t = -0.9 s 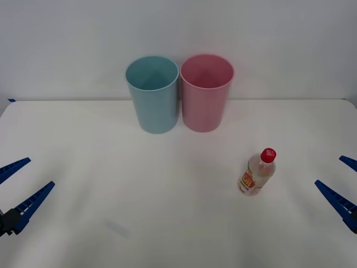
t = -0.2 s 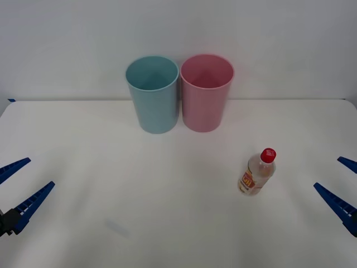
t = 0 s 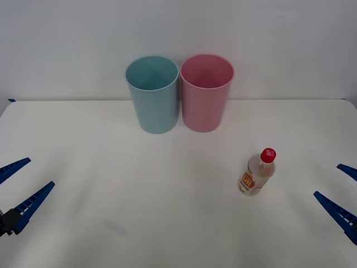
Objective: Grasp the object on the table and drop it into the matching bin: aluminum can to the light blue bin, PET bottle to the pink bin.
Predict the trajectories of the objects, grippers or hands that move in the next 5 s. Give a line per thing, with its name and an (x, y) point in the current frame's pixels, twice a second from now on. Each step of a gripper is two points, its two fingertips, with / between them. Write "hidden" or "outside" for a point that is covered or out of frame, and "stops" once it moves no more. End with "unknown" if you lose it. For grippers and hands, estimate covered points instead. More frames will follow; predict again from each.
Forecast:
clear PET bottle with red cap: (257, 174) (257, 174) (257, 174) (257, 174) (257, 174) (257, 174) (257, 174) (255, 174) (254, 171) (257, 156) (258, 126)
robot's right gripper: (320, 192)/(340, 167) (315, 211)/(339, 182) (297, 218)/(319, 190) (272, 207)/(295, 181) (253, 197)/(275, 174) (241, 189)/(264, 168) (235, 184)/(258, 164) (243, 174)/(249, 169) (242, 170)/(248, 165) (242, 156)/(248, 151) (240, 127)/(246, 121)

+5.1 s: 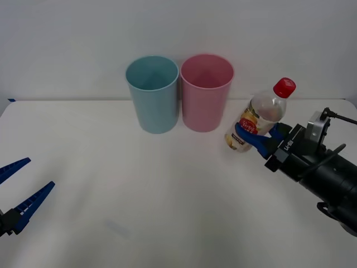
clear PET bottle with red cap: (258, 117) (258, 75) (242, 49) (229, 39) (220, 33) (213, 45) (212, 94) stops
robot's right gripper: (240, 118)/(246, 113) (239, 80)/(245, 74) (223, 49)/(229, 45) (213, 37)/(218, 33) (204, 33)/(209, 29) (195, 38)/(214, 26) (199, 49)/(222, 33) (220, 76)/(242, 57) (248, 108)/(270, 87) (273, 142)/(297, 116) (299, 173)/(322, 146)

